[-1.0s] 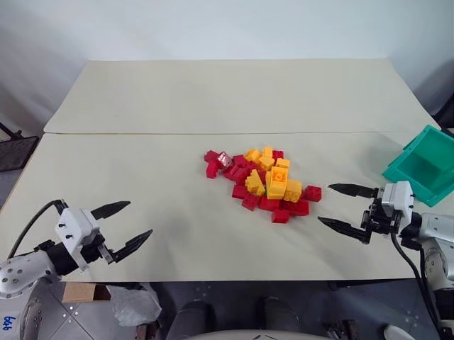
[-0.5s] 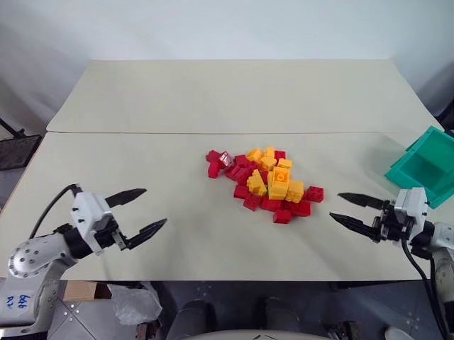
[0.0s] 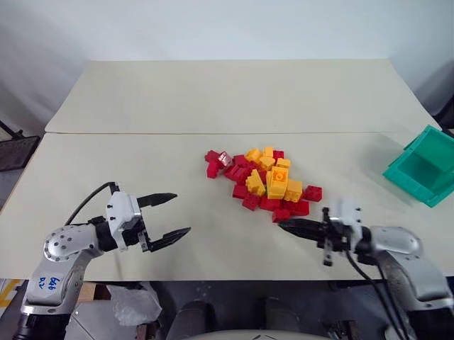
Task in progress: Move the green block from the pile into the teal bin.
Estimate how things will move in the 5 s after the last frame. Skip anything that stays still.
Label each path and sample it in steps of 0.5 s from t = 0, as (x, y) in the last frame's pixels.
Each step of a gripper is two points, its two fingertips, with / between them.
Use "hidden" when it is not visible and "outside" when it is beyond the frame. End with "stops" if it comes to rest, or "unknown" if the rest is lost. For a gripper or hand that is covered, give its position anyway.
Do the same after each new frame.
green block: hidden (273, 188) (272, 189) (277, 200) (273, 198) (275, 195) (277, 192) (279, 189) (276, 196) (270, 193) (363, 168)
left gripper: (178, 195)/(192, 227) (166, 191)/(184, 218) (166, 190)/(184, 216) (164, 189)/(183, 214) (164, 181)/(182, 208) (165, 183)/(183, 210) (166, 185)/(184, 212) (167, 188)/(184, 213) (167, 188)/(185, 214) (167, 187)/(186, 213) (198, 171)/(214, 203)
right gripper: (278, 222)/(277, 224) (255, 171)/(255, 173) (255, 171)/(255, 174) (318, 166)/(316, 171) (360, 182)/(345, 209) (335, 179)/(322, 206) (310, 176)/(299, 203) (288, 177)/(280, 204) (279, 185)/(271, 213) (275, 188)/(269, 203) (366, 167)/(356, 178)

